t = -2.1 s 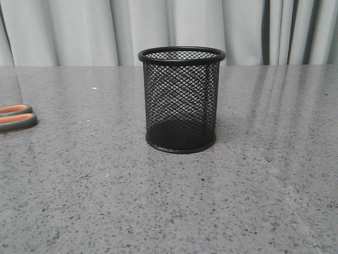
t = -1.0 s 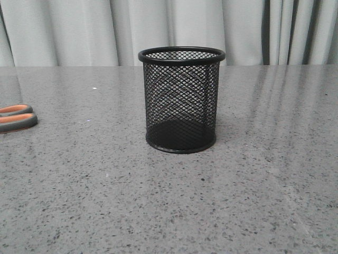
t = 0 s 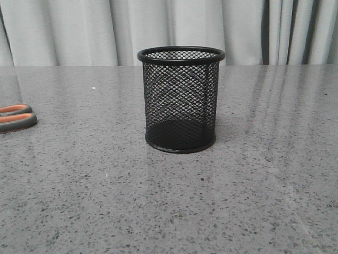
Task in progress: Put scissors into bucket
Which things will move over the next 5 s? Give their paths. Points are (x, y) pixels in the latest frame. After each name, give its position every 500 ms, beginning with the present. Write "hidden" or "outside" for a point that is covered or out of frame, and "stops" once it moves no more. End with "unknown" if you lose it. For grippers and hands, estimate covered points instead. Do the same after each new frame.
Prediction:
grey and orange scissors: (15, 119) (15, 119) (15, 119) (15, 119) (15, 119) (14, 121) (14, 96) (15, 53) hidden hidden hidden

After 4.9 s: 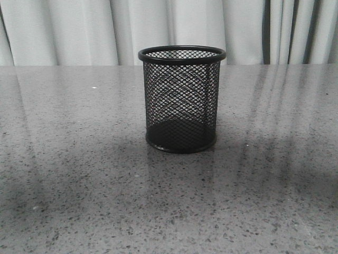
grey and orange scissors: hidden hidden (221, 29) (210, 45) (209, 50) stops

